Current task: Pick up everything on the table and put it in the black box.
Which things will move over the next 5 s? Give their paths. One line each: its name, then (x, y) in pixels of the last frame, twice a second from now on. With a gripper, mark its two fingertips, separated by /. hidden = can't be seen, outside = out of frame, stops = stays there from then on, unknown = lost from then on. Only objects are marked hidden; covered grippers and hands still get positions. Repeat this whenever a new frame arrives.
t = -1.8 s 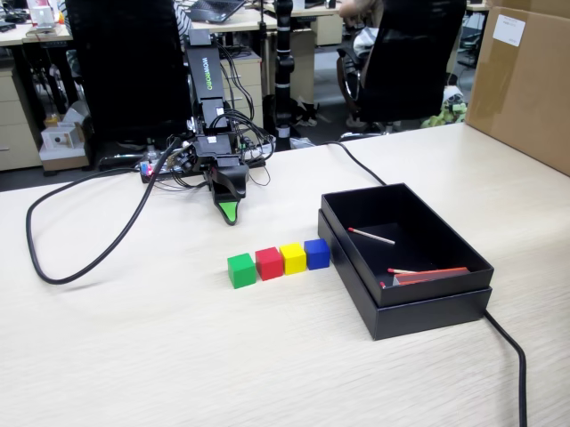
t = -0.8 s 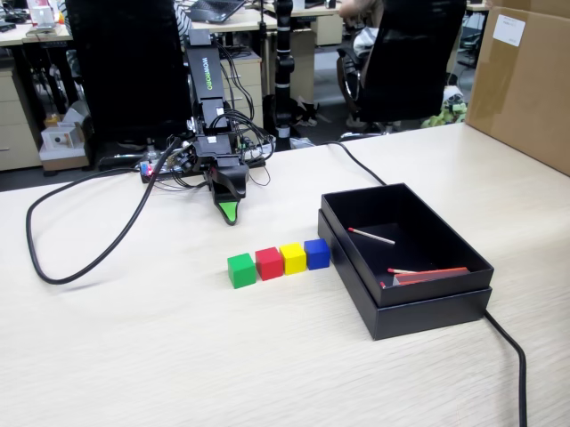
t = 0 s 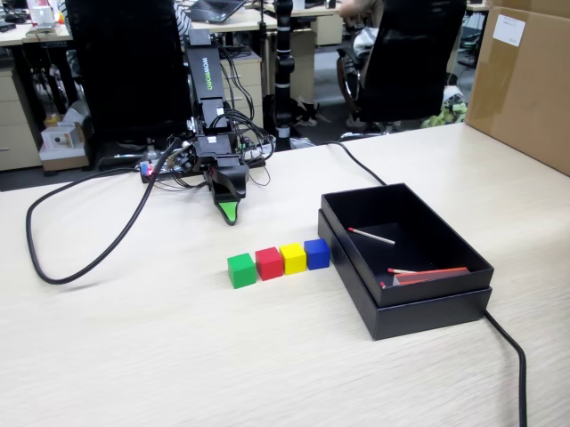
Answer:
green cube: (241, 270) (241, 270) (241, 270) (241, 270) (241, 270) (241, 270) (238, 269) (235, 268) (307, 220) (372, 202) (387, 233)
black robot gripper: (232, 223)/(240, 197) (232, 223)/(240, 197) (232, 223)/(240, 197) (233, 232)/(243, 220) (235, 240)/(246, 243) (236, 248)/(246, 263) (234, 257)/(240, 272) (232, 266)/(234, 282) (300, 227)/(315, 232) (361, 212)/(386, 210) (360, 231)/(384, 227)

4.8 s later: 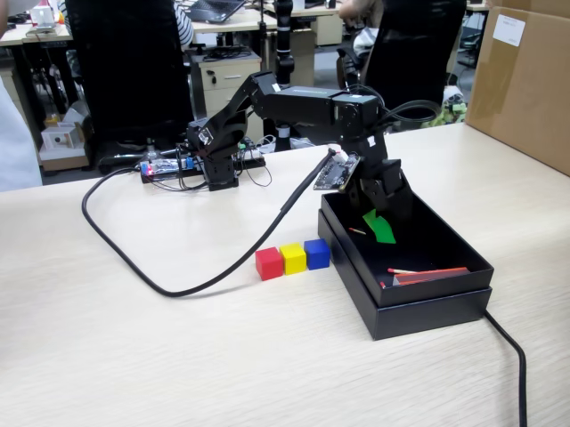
green cube: (387, 230) (386, 239) (385, 248) (385, 252) (385, 252) (385, 252) (385, 252) (385, 252) (385, 252) (385, 252) (396, 255)
red cube: (269, 263) (269, 263) (269, 263) (269, 263) (269, 263) (269, 263) (269, 263) (267, 262) (342, 157) (362, 223) (360, 237)
black robot gripper: (377, 238)/(401, 234) (334, 220)/(360, 217) (292, 203)/(318, 200) (255, 209)/(271, 206) (254, 223)/(268, 223) (257, 243)/(270, 253) (262, 259)/(273, 278) (264, 264)/(266, 278) (330, 170)/(352, 168) (355, 230)/(373, 233) (351, 233)/(385, 230)

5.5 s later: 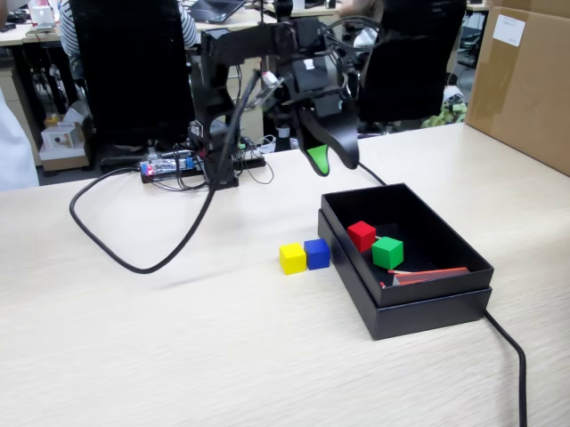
yellow cube: (293, 258) (293, 258) (293, 258) (293, 258) (292, 257) (320, 233) (365, 193) (380, 210) (394, 226) (400, 233) (400, 233)
black robot gripper: (324, 175)/(353, 168) (310, 203)/(332, 205) (296, 230)/(312, 242) (284, 253)/(295, 273) (285, 258)/(292, 275) (312, 239)/(322, 248) (354, 202)/(375, 203) (341, 196)/(365, 193) (327, 190)/(354, 183) (308, 202)/(333, 204) (293, 226)/(313, 243)

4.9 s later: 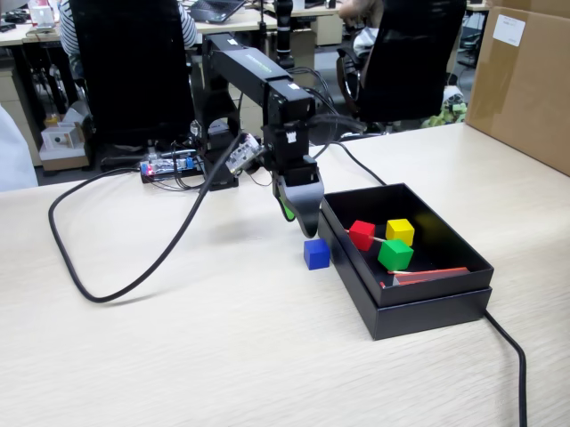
blue cube: (316, 254) (316, 254) (313, 251) (338, 234) (362, 218) (375, 225) (386, 239) stops
black robot gripper: (290, 221)/(310, 237) (305, 246)/(328, 266) (308, 254)/(316, 267) (331, 239)/(345, 247) (353, 223)/(373, 226) (355, 213)/(386, 211) (351, 204)/(396, 197) (259, 173)/(273, 160) (236, 193)/(239, 176) (235, 222)/(242, 199) (235, 223)/(244, 195)

